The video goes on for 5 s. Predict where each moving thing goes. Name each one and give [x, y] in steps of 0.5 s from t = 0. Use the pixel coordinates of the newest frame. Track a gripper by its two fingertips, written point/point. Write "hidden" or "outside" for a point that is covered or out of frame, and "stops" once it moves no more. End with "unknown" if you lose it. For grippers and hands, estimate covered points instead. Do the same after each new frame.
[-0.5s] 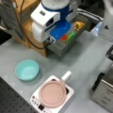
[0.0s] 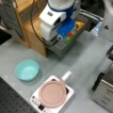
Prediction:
orange toy carrot: [68, 35] [69, 36] [70, 36] [67, 38] [63, 40] [62, 44] stops
robot gripper: [63, 37]/[67, 33] [64, 38]/[68, 33] [65, 38]/[69, 33] [63, 39]/[66, 35] [58, 41]/[65, 33] [57, 42]/[66, 32] [57, 41]/[66, 31] [56, 36]/[67, 26] [59, 37]/[72, 33] [62, 39]/[77, 40] [65, 41]/[80, 46]

